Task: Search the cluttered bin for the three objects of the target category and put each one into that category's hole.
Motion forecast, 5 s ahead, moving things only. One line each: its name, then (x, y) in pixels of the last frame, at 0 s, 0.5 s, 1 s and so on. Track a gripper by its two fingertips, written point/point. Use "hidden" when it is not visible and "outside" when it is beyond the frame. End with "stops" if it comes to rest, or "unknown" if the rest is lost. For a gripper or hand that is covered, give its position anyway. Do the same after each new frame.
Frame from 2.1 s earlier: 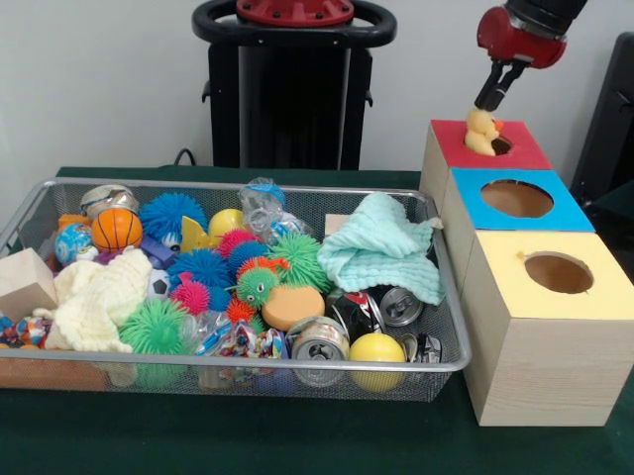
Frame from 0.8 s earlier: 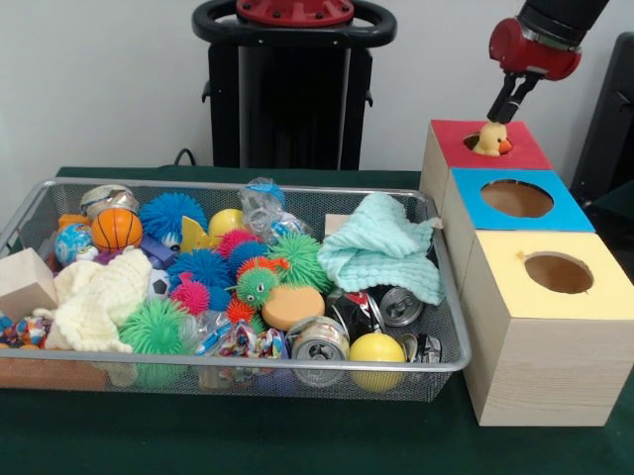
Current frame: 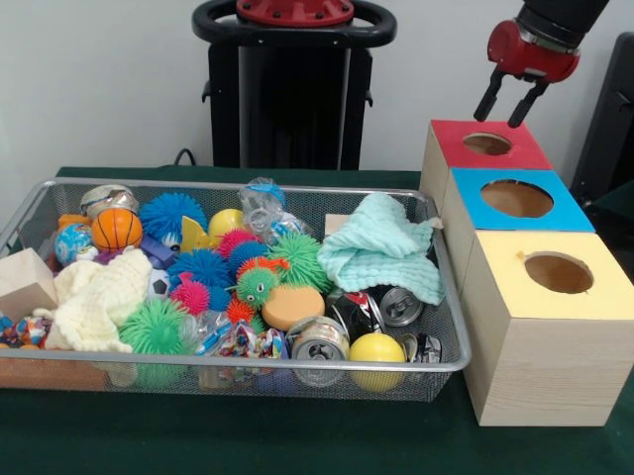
multicolored spiky caterpillar toy: (252, 268) (252, 268) (252, 268) (252, 268) (252, 268) (252, 268) (252, 268) (246, 272) (242, 283) (240, 287) (247, 284)
green spiky ball: (298, 263) (298, 263) (298, 263) (298, 263) (298, 263) (298, 263) (298, 263) (288, 271) (279, 284) (279, 286) (293, 280)
gripper: (500, 123)/(480, 119) (506, 124)/(482, 119) (484, 131)/(458, 126) (413, 152)/(380, 145) (362, 178)/(328, 171) (321, 211)/(288, 206) (316, 247)/(283, 245) (293, 284)/(260, 284) (288, 300)/(254, 305) (291, 297)/(258, 305) (304, 289)/(270, 299)

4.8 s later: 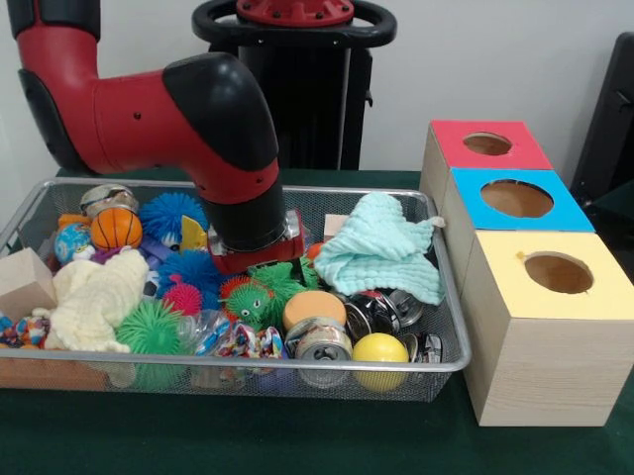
multicolored spiky caterpillar toy: (240, 286) (259, 282) stops
green spiky ball: (281, 284) (310, 274) (305, 270) stops
gripper: (292, 293)/(260, 302) (335, 283)/(302, 293) (374, 269)/(340, 280) (344, 268)/(308, 277) (283, 261)/(245, 269) (282, 244)/(245, 251) (294, 229)/(259, 237) (244, 207)/(209, 213) (209, 203)/(174, 208) (220, 212)/(186, 218) (239, 227)/(207, 235)

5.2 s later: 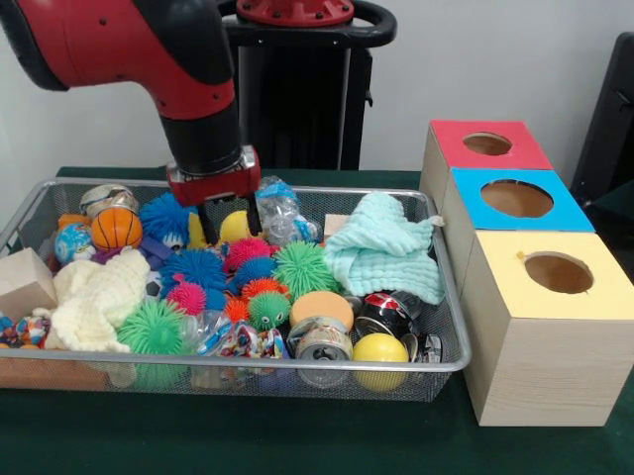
crushed clear plastic bottle: (277, 208) (311, 206) (342, 208) (343, 207) (342, 207) (342, 206) (335, 208) stops
gripper: (247, 234)/(215, 242) (284, 261)/(254, 271) (290, 262)/(261, 270) (287, 261)/(258, 267) (282, 266)/(252, 269) (277, 275)/(246, 277) (266, 280)/(234, 282) (256, 267)/(222, 268) (249, 241)/(212, 243) (231, 242)/(189, 244) (195, 208)/(154, 211)

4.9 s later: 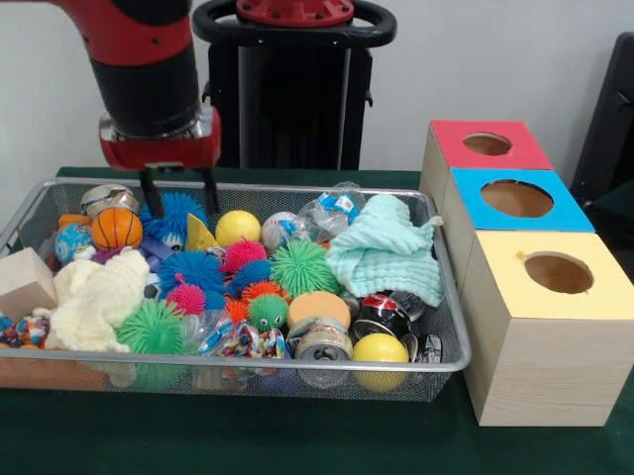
gripper: (189, 201)/(149, 204) (139, 125)/(102, 131) (163, 138)/(128, 145) (211, 169)/(179, 179) (219, 176)/(187, 188) (208, 170)/(177, 182) (198, 167)/(166, 180) (198, 187)/(166, 201) (160, 211)/(129, 227) (109, 215)/(77, 234) (133, 218)/(100, 237)

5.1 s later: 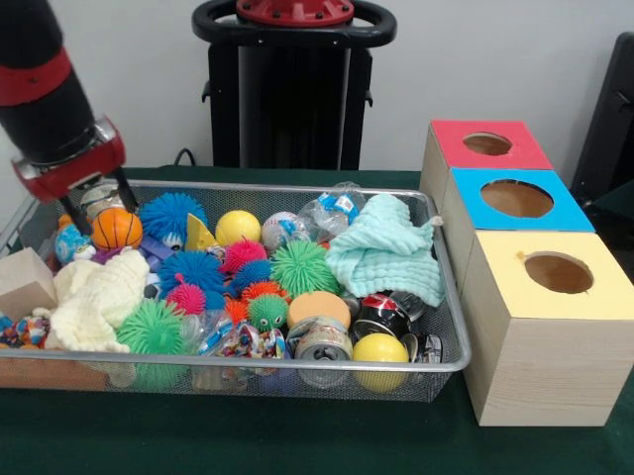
blue spiky ball: (191, 275) (191, 275) (191, 275) (191, 273) (191, 273) (191, 273) (191, 273) (191, 273) (191, 273) (210, 275) (219, 276)
gripper: (123, 216)/(90, 235) (216, 271)/(185, 292) (214, 302)/(182, 322) (180, 284)/(147, 302) (119, 230)/(85, 246) (90, 205)/(55, 220) (130, 236)/(95, 252) (148, 252)/(114, 267) (148, 232)/(116, 247) (239, 259)/(210, 275) (267, 263)/(238, 276)

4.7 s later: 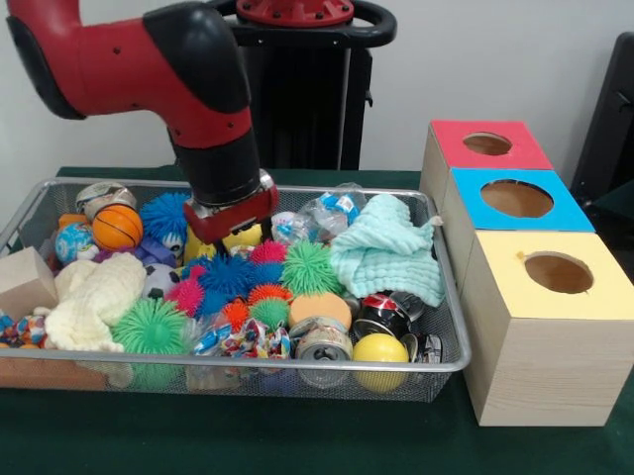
multicolored spiky caterpillar toy: (268, 286) (266, 286) (265, 288) (264, 295) (260, 298) (254, 303) (245, 299) (239, 293) stops
blue spiky ball: (223, 277) (216, 276) (211, 280) (205, 287) (199, 291) (192, 292) (191, 284) (196, 274) stops
gripper: (265, 263)/(237, 279) (264, 264)/(233, 275) (256, 273)/(224, 280) (254, 294)/(221, 300) (246, 292)/(213, 298) (246, 289)/(212, 295) (232, 279)/(195, 285) (229, 215)/(187, 220) (194, 192)/(149, 194) (184, 238)/(143, 239) (224, 233)/(186, 238)

